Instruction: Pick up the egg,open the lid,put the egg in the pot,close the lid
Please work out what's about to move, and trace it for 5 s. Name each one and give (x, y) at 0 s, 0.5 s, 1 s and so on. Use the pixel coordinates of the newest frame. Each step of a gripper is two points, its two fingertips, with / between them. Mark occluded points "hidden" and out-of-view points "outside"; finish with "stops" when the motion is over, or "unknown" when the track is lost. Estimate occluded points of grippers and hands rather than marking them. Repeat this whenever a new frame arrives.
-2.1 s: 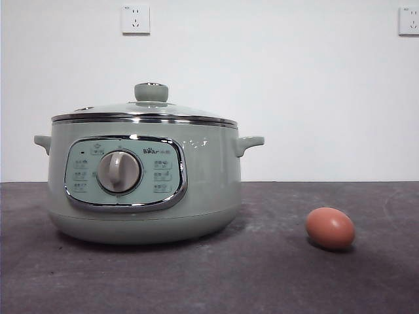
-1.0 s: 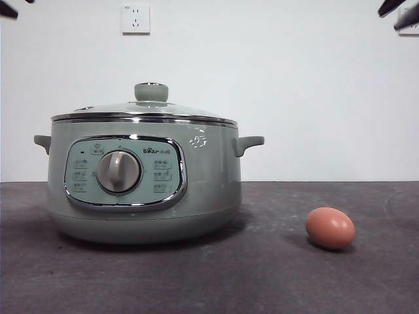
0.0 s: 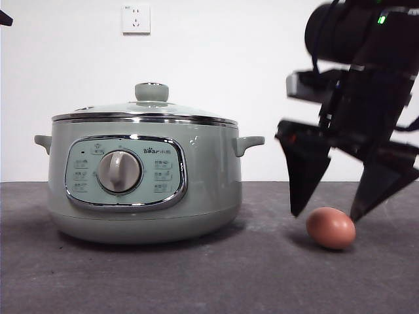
brown egg: (331, 228) (339, 228) (358, 131) (373, 113) (364, 102) (304, 55) (197, 52) hidden hidden hidden hidden
glass lid with knob: (146, 110) (146, 110) (146, 110) (146, 110) (144, 105) (139, 96) hidden hidden hidden (61, 10) (121, 62)
left gripper: (10, 23)/(12, 20) (10, 25)/(11, 21) (94, 37)/(129, 12) (134, 96)/(171, 83) (133, 94)/(164, 89) (129, 82)/(159, 76) outside outside outside outside (119, 40)/(150, 39)
right gripper: (295, 215)/(354, 219) (315, 239)/(357, 233) (331, 142)/(377, 140) (345, 125)/(392, 123) (337, 113)/(383, 112) (281, 61)/(318, 69) (178, 53)/(205, 69) (143, 132)/(174, 140) (150, 155)/(186, 160) (177, 85)/(215, 86) outside

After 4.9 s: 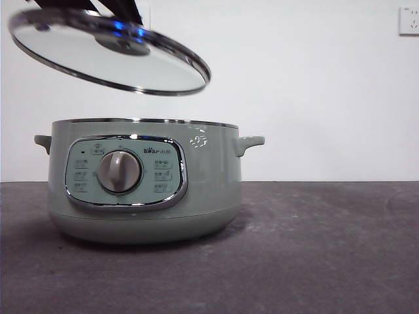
glass lid with knob: (111, 52) (144, 94) (145, 109) stops
left gripper: (110, 28)/(141, 27) (139, 76)/(169, 76) (132, 91)/(165, 90) (115, 79)/(158, 78) outside outside outside outside outside outside outside
right gripper: outside outside outside outside outside (390, 1)/(393, 4) (389, 8)/(394, 14) stops

